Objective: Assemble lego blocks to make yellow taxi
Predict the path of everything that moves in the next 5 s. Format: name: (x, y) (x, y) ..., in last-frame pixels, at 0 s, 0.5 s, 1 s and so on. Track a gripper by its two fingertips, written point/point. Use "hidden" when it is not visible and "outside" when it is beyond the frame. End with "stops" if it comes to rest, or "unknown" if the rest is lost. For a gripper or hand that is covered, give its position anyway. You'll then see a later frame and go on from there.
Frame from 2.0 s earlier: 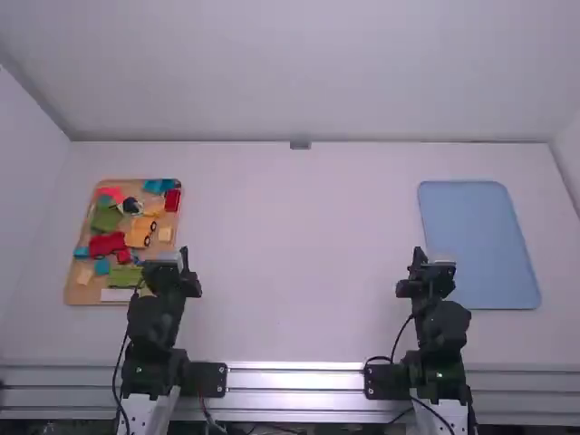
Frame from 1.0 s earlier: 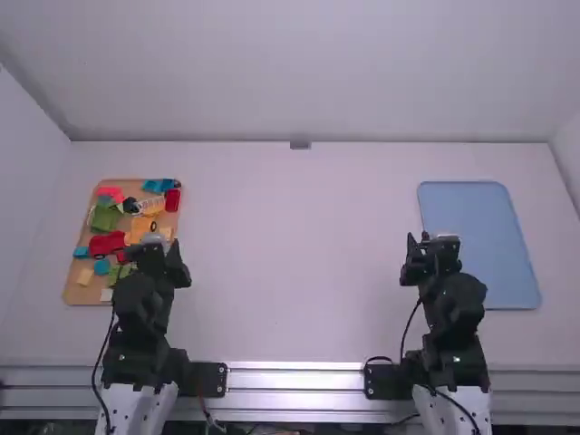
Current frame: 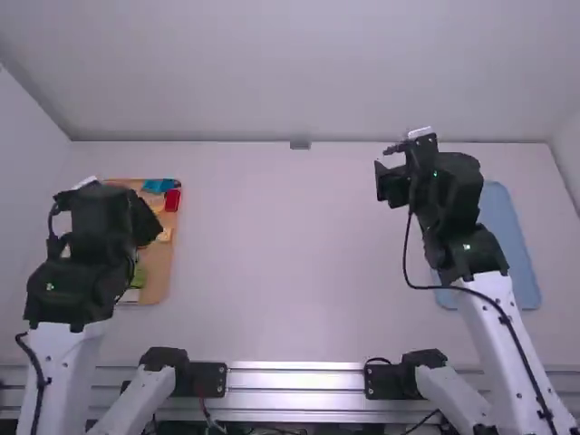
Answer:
robot's left gripper: (104, 232)/(142, 210) (71, 225)/(117, 194) (54, 215)/(96, 180) (67, 213)/(107, 182) (87, 216)/(126, 193) (114, 221)/(149, 219) (129, 235)/(157, 239) (124, 236)/(151, 241) (123, 223)/(148, 230) (124, 237)/(148, 242) (130, 239)/(148, 243)
robot's right gripper: (376, 163)/(415, 151) (345, 158)/(382, 130) (321, 173)/(333, 140) (301, 182)/(306, 144) (299, 177)/(307, 139) (309, 176)/(319, 140) (313, 174)/(323, 138) (310, 176)/(319, 139) stops

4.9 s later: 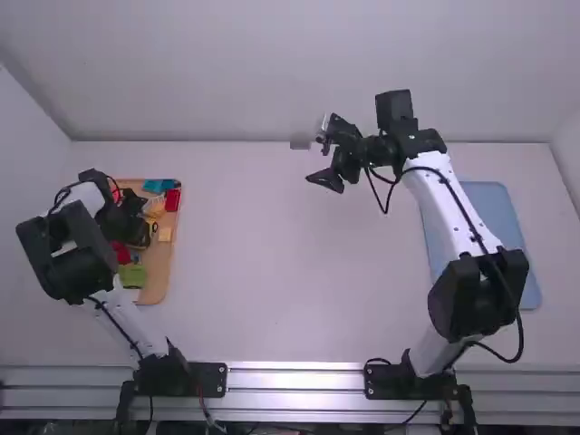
yellow lego car base with wheels: (140, 232) (133, 228) (172, 193) (252, 224) (292, 245) (295, 255) (291, 257) stops
robot's left gripper: (130, 240)/(148, 244) (123, 238)/(142, 240) (161, 197)/(181, 204) (264, 218)/(269, 237) (285, 237)/(288, 257) (280, 249)/(284, 268) (281, 247)/(283, 266) (279, 242)/(277, 275) (265, 198)/(278, 232) (160, 183)/(202, 183) (88, 223)/(126, 196)
robot's right gripper: (307, 178)/(316, 141) (309, 177)/(319, 140) (313, 172)/(324, 136) (334, 167)/(346, 135) (332, 194)/(335, 153) (325, 199)/(326, 155) (325, 199)/(326, 155) (323, 195)/(325, 151) (322, 192)/(325, 148) (327, 186)/(332, 143) (318, 183)/(325, 140)

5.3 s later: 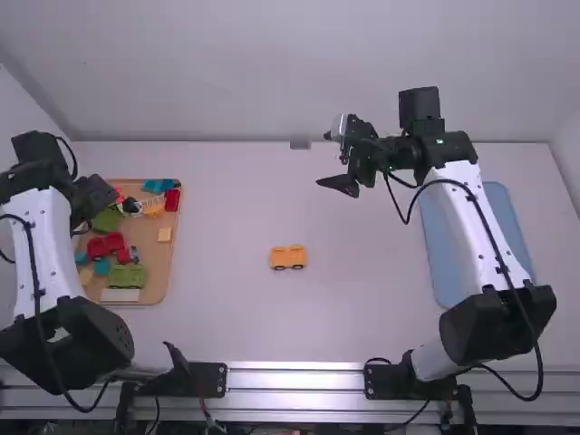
robot's left gripper: (70, 233)/(105, 203) (119, 203)/(153, 189) (146, 222)/(169, 219) (148, 225)/(167, 224) (155, 234)/(173, 233) (152, 234)/(169, 234) (157, 237)/(169, 236) (160, 228)/(170, 226) (215, 220)/(225, 220) (241, 260)/(246, 252) (251, 267)/(251, 257)

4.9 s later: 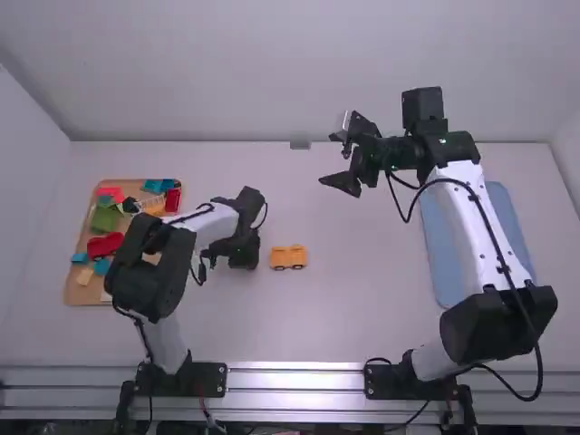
small yellow lego block: hidden hidden (243, 260) (243, 260) (243, 260) (243, 260) (243, 260) (243, 260) (243, 258) (243, 250) (246, 244)
robot's left gripper: (251, 268)/(252, 258) (245, 274)/(246, 242) (224, 265)/(231, 232) (183, 168)/(224, 164) (214, 185)/(230, 214) (242, 222)/(244, 255) (240, 240)/(245, 272) (243, 250)/(245, 270) (244, 257)/(246, 268) (244, 253)/(246, 263) (244, 239)/(246, 249)
robot's right gripper: (321, 179)/(330, 138) (320, 179)/(329, 138) (319, 180)/(328, 139) (319, 183)/(328, 142) (315, 184)/(323, 143) (319, 182)/(328, 142) (307, 190)/(313, 148) (297, 194)/(303, 152) (298, 193)/(304, 150) (300, 197)/(305, 155) (306, 236)/(306, 197)

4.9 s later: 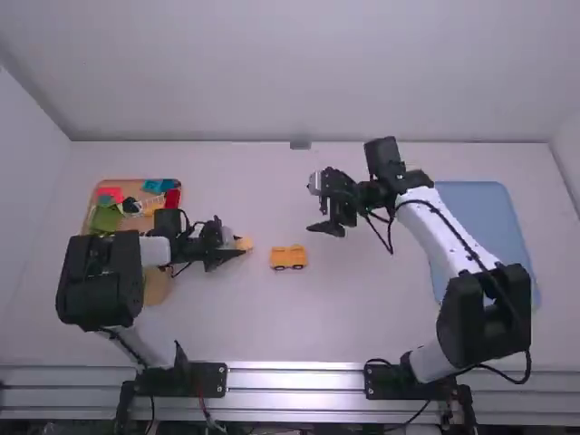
small yellow lego block: (243, 244) (260, 245) (274, 246) (276, 249) (279, 253) stops
robot's left gripper: (243, 242)/(246, 251) (260, 242)/(262, 252) (274, 242)/(275, 252) (272, 246)/(274, 256) (278, 248)/(279, 258) (278, 252)/(279, 262) (278, 250)/(279, 260) (278, 253)/(279, 262) (279, 255)/(279, 265) (280, 251)/(281, 261) (278, 250)/(279, 260)
robot's right gripper: (307, 224)/(307, 184) (306, 258)/(308, 221) (299, 274)/(298, 240) (292, 268)/(292, 236) (292, 268)/(291, 244) stops

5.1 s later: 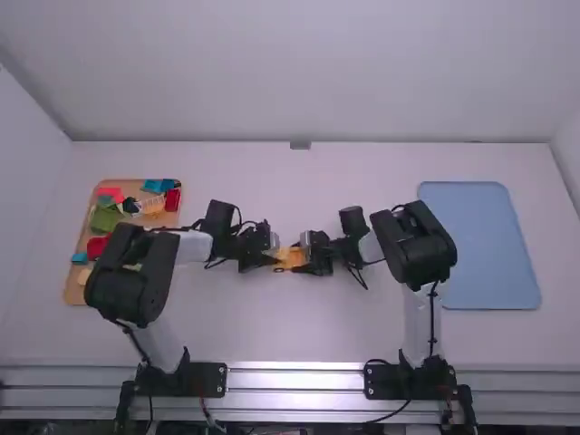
robot's left gripper: (278, 251)/(279, 261) (277, 253)/(278, 263) (278, 251)/(279, 262) (278, 240)/(280, 270) (278, 251)/(278, 251) (283, 258)/(283, 258) (285, 256)/(285, 256) (283, 255)/(283, 255) (278, 225)/(278, 225) (252, 176)/(273, 205) (182, 172)/(226, 173)
robot's right gripper: (292, 268)/(291, 249) (292, 268)/(291, 249) (292, 268)/(291, 249) (292, 269)/(291, 249) (292, 269)/(291, 249) (292, 269)/(291, 249) (292, 268)/(291, 249) (293, 268)/(292, 248) (293, 269)/(291, 247) (301, 269)/(303, 238) (318, 254)/(325, 220)

